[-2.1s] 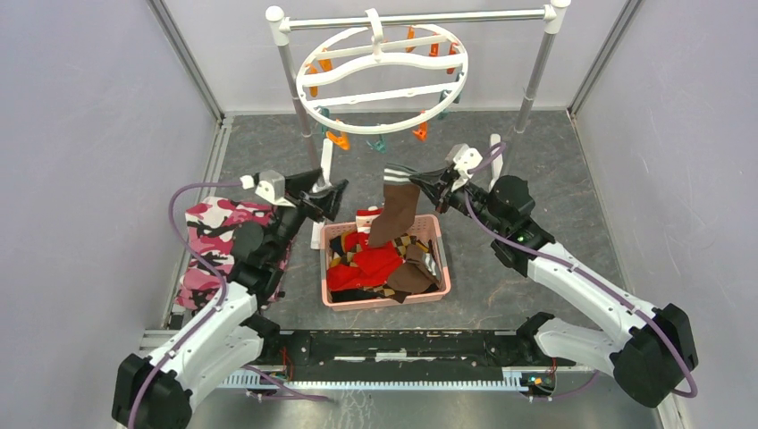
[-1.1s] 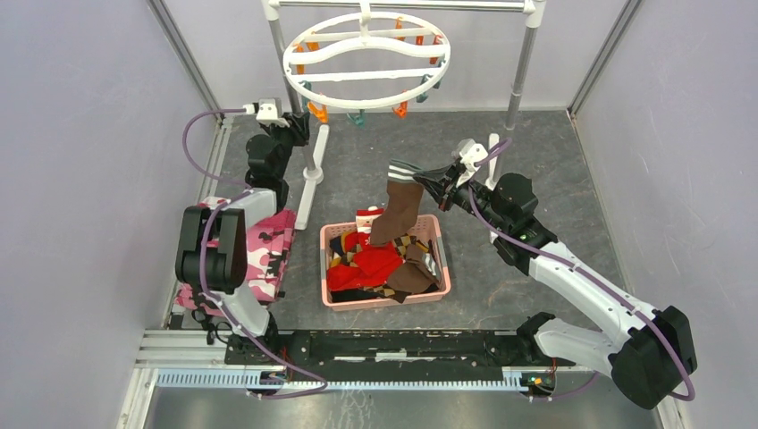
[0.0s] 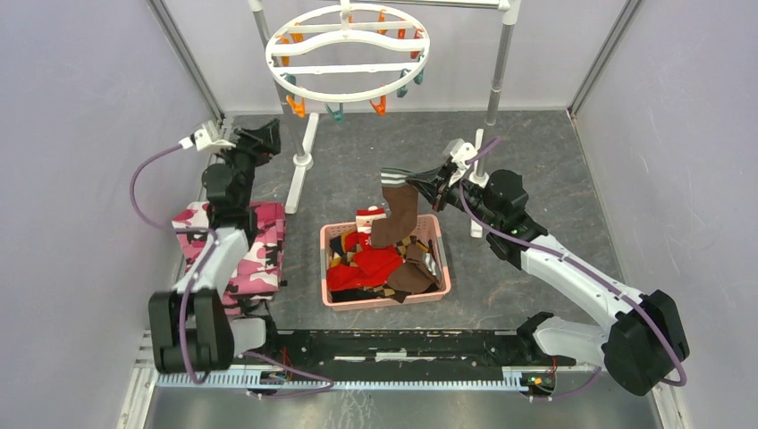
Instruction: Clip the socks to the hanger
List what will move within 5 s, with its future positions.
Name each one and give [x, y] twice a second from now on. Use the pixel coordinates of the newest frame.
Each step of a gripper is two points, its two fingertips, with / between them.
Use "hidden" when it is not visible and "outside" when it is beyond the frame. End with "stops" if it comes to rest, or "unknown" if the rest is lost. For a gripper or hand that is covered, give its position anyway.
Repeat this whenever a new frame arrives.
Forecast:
robot's left gripper: [258, 129]/[276, 120] [295, 153]/[310, 145] [345, 160]/[371, 155] [331, 132]/[363, 127] [331, 119]/[358, 113] [335, 109]/[358, 103] [338, 106]/[360, 100] [339, 101]/[360, 95] [327, 107]/[351, 100] stops

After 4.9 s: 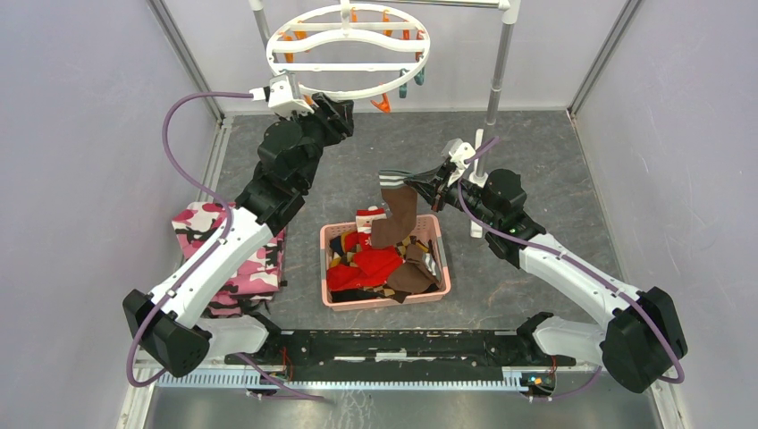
brown sock with striped cuff: [397, 210] [388, 198] [380, 186] [371, 175] [368, 172] [364, 168] stops
robot's left gripper: [328, 106]/[349, 100] [336, 101]/[342, 100] [337, 101]/[343, 99] [340, 101]/[346, 99] [340, 101]/[346, 99] [341, 101]/[347, 99] [341, 102]/[347, 100] [343, 103]/[349, 102] [343, 104]/[349, 103] [333, 107]/[358, 101] [324, 105]/[351, 98]
robot's right gripper: [406, 178]/[406, 178] [406, 178]/[406, 178] [405, 177]/[405, 177] [374, 139]/[374, 139] [369, 137]/[369, 137] [362, 132]/[362, 132] [360, 128]/[360, 128] [359, 127]/[359, 127] [359, 128]/[359, 128] [359, 127]/[359, 127] [362, 141]/[362, 141]

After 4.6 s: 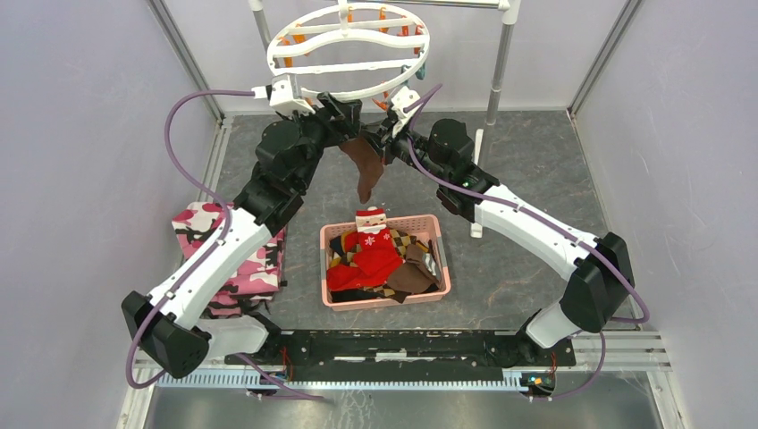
robot's left gripper: [331, 107]/[357, 100] [323, 105]/[349, 99] [319, 113]/[340, 107] [325, 119]/[345, 111] [329, 110]/[350, 101] [332, 109]/[351, 100] [336, 108]/[354, 99] [328, 101]/[347, 92] [325, 99]/[341, 91] [328, 97]/[334, 94] [327, 97]/[334, 94]
robot's right gripper: [359, 127]/[359, 127] [362, 143]/[362, 143] [364, 141]/[364, 141] [364, 140]/[364, 140] [364, 140]/[364, 140] [364, 140]/[364, 140] [364, 141]/[364, 141] [365, 142]/[365, 142] [365, 141]/[365, 141] [365, 142]/[365, 142] [370, 134]/[370, 134]

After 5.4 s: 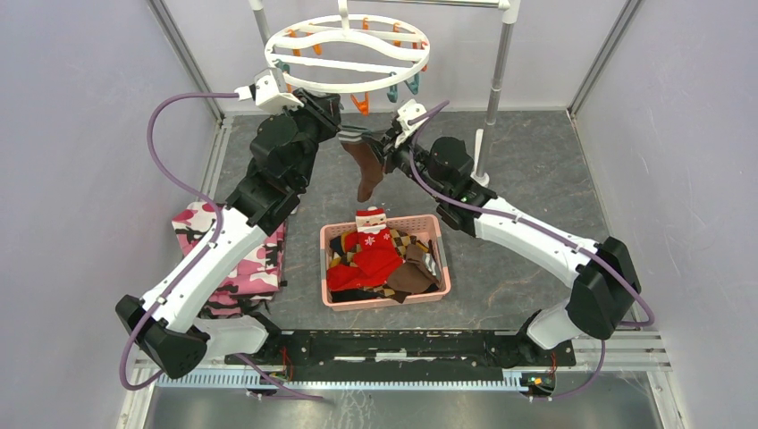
robot's right gripper: [365, 133]/[365, 133] [360, 133]/[360, 133] [358, 132]/[358, 132] [354, 128]/[354, 128] [350, 126]/[350, 126] [346, 123]/[346, 123] [353, 119]/[353, 119] stops

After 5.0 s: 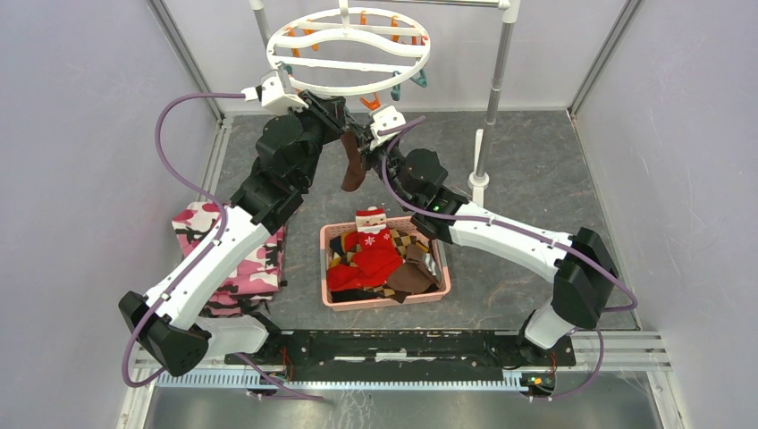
brown sock with striped cuff: [353, 154] [353, 155] [354, 156] [354, 159] [355, 162] [354, 160] [351, 163] [358, 156] [353, 167] [349, 162] [343, 168]
robot's left gripper: [334, 101]/[341, 98] [334, 101]/[341, 98] [335, 105]/[342, 101] [336, 105]/[342, 102] [336, 106]/[342, 103] [327, 108]/[345, 99] [314, 112]/[335, 101] [298, 153]/[328, 152] [320, 224]/[343, 231] [330, 229]/[349, 233] [314, 228]/[332, 214]
robot's right gripper: [352, 123]/[352, 123] [353, 124]/[353, 124] [352, 124]/[352, 124] [349, 126]/[349, 126] [349, 125]/[349, 125] [349, 125]/[349, 125] [345, 131]/[352, 125] [358, 182]/[386, 153] [388, 236]/[408, 206] [403, 248]/[424, 220] [413, 256]/[424, 241]

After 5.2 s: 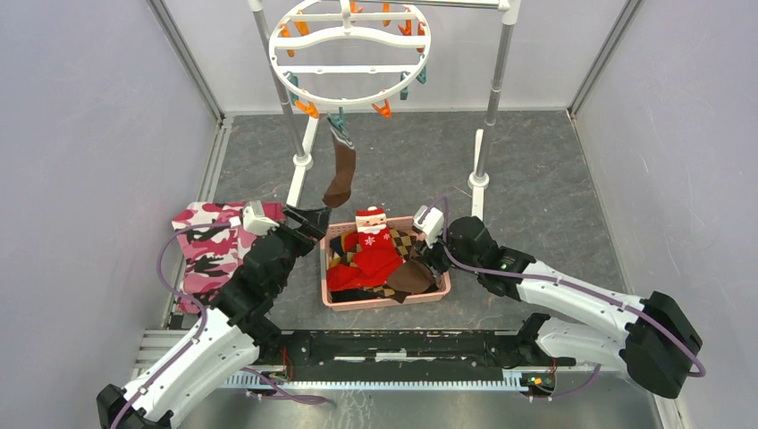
brown sock with striped cuff: [341, 171] [358, 162] [362, 163] [360, 163] [359, 162] [358, 161] [356, 162] [353, 164] [350, 165] [351, 165] [358, 162]
robot's left gripper: [310, 225]/[327, 208] [304, 222]/[309, 200] [309, 207]/[324, 187] [303, 208]/[314, 194] [307, 211]/[323, 193] [310, 210]/[327, 192] [309, 215]/[325, 195] [310, 217]/[330, 199] [310, 223]/[332, 208] [310, 225]/[333, 209] [322, 226]/[343, 215]
robot's right gripper: [415, 256]/[422, 246] [412, 250]/[419, 240] [411, 247]/[418, 237] [412, 248]/[419, 238] [413, 247]/[420, 237] [413, 245]/[421, 236] [409, 248]/[428, 226] [409, 247]/[430, 224] [413, 258]/[427, 241] [417, 255]/[418, 253] [414, 233]/[414, 233]

